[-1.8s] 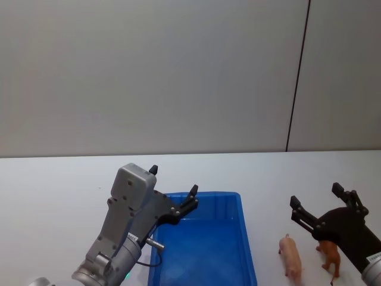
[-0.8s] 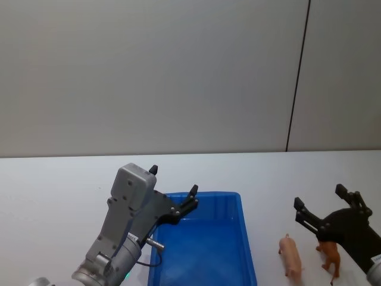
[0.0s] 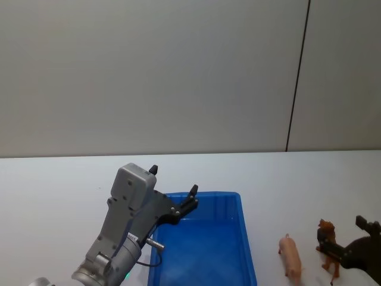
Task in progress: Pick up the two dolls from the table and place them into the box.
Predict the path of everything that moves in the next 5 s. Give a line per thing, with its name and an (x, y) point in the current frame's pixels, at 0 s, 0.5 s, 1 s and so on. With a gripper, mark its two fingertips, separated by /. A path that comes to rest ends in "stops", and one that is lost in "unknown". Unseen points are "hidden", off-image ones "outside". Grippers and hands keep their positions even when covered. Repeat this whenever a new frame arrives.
brown toy lion: (328, 248) (328, 248) (328, 248) (328, 245) (319, 231) (280, 231) (241, 231) (202, 240) (187, 248) stops
robot's right gripper: (320, 235)/(357, 221) (320, 249)/(355, 237) (317, 259)/(347, 249) (323, 257)/(339, 253) (326, 233)/(336, 230) (301, 197)/(311, 192) (254, 187)/(263, 181) (211, 205)/(228, 192) (221, 204)/(249, 184) (254, 217)/(285, 200) (271, 242)/(302, 225)

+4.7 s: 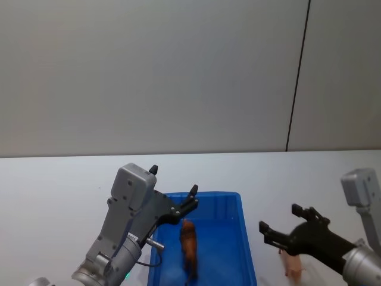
brown toy lion: (188, 248) (188, 248) (188, 248) (188, 248) (188, 248) (188, 248) (185, 248) (172, 248) stops
pink toy pig: (291, 258) (291, 258) (291, 258) (292, 257) (291, 246) (282, 217) (248, 202) (208, 253) stops
robot's left gripper: (154, 166)/(193, 185) (154, 166)/(193, 185) (154, 166)/(193, 185) (154, 166)/(193, 185) (154, 166)/(193, 185) (154, 166)/(193, 185) (154, 166)/(193, 185) (154, 166)/(193, 185) (154, 166)/(193, 185) (154, 166)/(193, 185) (138, 172)/(176, 192)
robot's right gripper: (262, 227)/(293, 210) (274, 249)/(306, 233) (278, 264)/(310, 251) (283, 267)/(303, 260) (289, 257)/(300, 254) (280, 225)/(292, 220) (246, 204)/(257, 197) (217, 205)/(241, 190) (232, 203)/(261, 184) (256, 214)/(285, 193) (263, 218)/(292, 197)

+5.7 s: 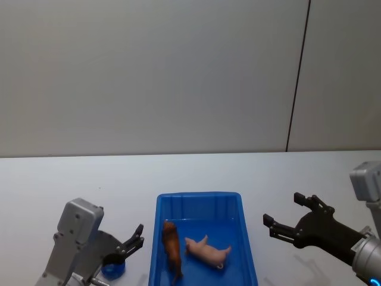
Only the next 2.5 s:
small round blue toy: (113, 265) (113, 265) (112, 264) (111, 263) (114, 244) (142, 213)
robot's left gripper: (100, 209)/(138, 226) (98, 227)/(134, 244) (97, 242)/(132, 256) (104, 251)/(124, 259) (108, 234)/(121, 240) (139, 195)/(149, 200)

